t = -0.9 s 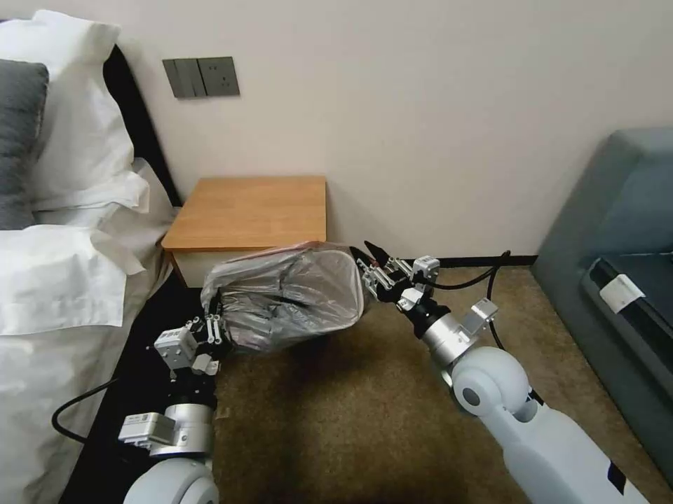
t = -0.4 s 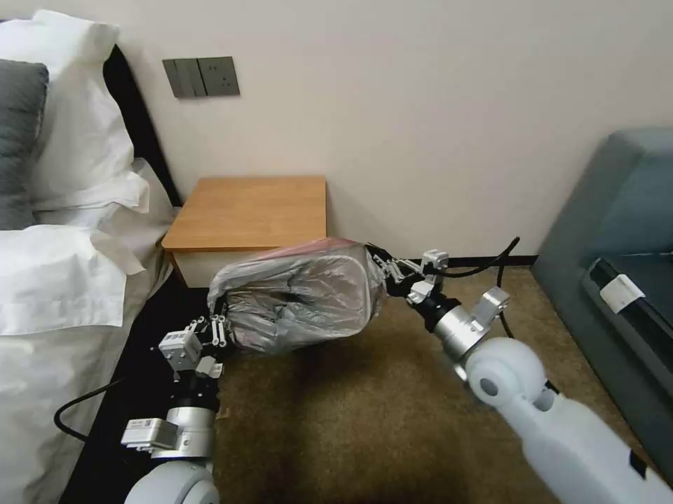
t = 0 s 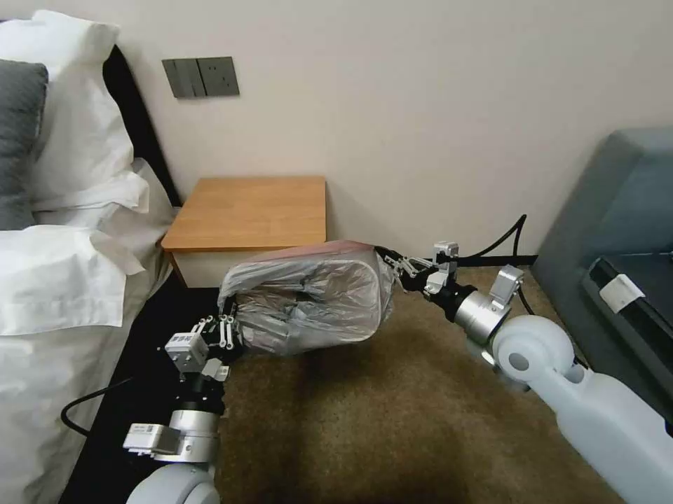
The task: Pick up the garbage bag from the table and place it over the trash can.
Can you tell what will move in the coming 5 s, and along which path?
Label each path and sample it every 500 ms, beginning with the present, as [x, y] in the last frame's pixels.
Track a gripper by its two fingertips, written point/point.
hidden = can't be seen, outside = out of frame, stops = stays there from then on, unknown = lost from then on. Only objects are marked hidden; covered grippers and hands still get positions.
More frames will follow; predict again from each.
gray plastic garbage bag: [307, 297] [306, 302] [305, 305] [285, 308] [297, 314] [304, 319] [308, 322] [311, 322] [317, 323] [315, 323] [308, 338]
light green trash can: [302, 309] [306, 312] [305, 311] [287, 313] [298, 318] [304, 323] [308, 327] [311, 327] [317, 329] [315, 330] [309, 343]
robot's left gripper: [225, 285]/[230, 285] [231, 286]/[236, 286] [231, 288]/[236, 288] [214, 298]/[218, 297] [228, 302]/[233, 301] [239, 305]/[244, 304] [243, 304]/[248, 304] [244, 302]/[249, 302] [252, 303]/[257, 302] [252, 304]/[256, 304] [239, 321]/[243, 319]
robot's right gripper: [379, 248]/[379, 248] [365, 260]/[364, 260] [358, 264]/[356, 264] [385, 258]/[364, 263] [338, 242]/[308, 280] [297, 313]/[293, 328] [277, 314]/[277, 315] [291, 313]/[291, 314] [300, 317]/[300, 317] [300, 313]/[300, 313] [298, 309]/[298, 309]

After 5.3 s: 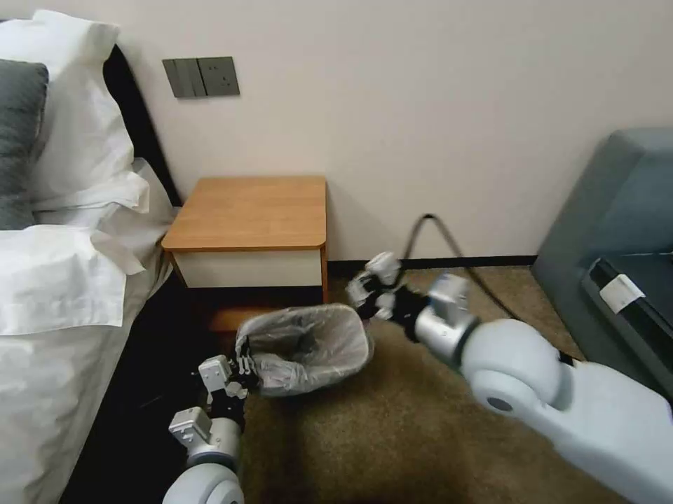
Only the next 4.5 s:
gray plastic garbage bag: [304, 350] [321, 374] [330, 385] [328, 382] [324, 376] stops
light green trash can: [305, 353] [320, 378] [329, 389] stops
robot's left gripper: [242, 340]/[246, 339] [259, 359]/[263, 358] [269, 370]/[273, 368] [264, 371]/[280, 367] [244, 369]/[285, 361] [237, 364]/[282, 356] [204, 354]/[251, 343] [184, 364]/[233, 350] [137, 341]/[198, 334] [118, 317]/[189, 310]
robot's right gripper: [335, 268]/[335, 268] [427, 270]/[397, 281] [455, 272]/[400, 288] [459, 269]/[404, 284] [454, 269]/[399, 284] [454, 272]/[399, 286] [452, 274]/[398, 288] [450, 275]/[395, 289] [465, 288]/[411, 299] [479, 321]/[423, 326]

